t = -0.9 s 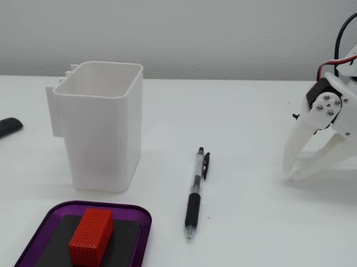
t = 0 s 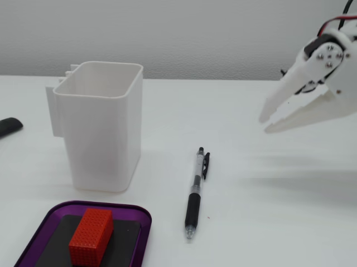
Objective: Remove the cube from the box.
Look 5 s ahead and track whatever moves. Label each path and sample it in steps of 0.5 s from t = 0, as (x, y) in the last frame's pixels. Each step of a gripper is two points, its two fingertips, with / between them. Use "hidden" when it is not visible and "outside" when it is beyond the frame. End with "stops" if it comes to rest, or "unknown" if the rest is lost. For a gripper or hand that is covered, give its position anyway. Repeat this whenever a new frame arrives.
red block: (91, 238) (91, 238) (91, 238) (91, 238) (91, 238) (91, 238) (105, 238) (123, 231) (134, 227) stops
purple tray: (85, 244) (85, 244) (85, 244) (85, 244) (85, 244) (85, 244) (93, 244) (100, 239) (103, 236) stops
white robot gripper: (262, 121)/(266, 131) (236, 118)/(254, 130) (156, 149)/(194, 161) (76, 180)/(134, 192) (38, 209)/(112, 221) (55, 213)/(128, 222) (73, 251)/(147, 253) (110, 257)/(148, 259) (128, 258)/(155, 254) (121, 262)/(172, 244) (119, 263)/(178, 239)

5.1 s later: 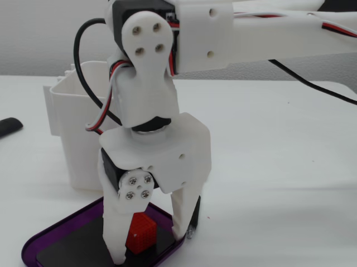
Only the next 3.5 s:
red block: (134, 229) (134, 228) (139, 224) (147, 191) (156, 94) (243, 168) (271, 203) (264, 210)
white robot gripper: (119, 263)/(178, 239) (116, 252)/(174, 230) (121, 240)/(165, 224) (130, 202)/(165, 197) (135, 97)/(174, 107) (224, 173)/(260, 174) (251, 199)/(293, 199) (243, 195)/(291, 197)

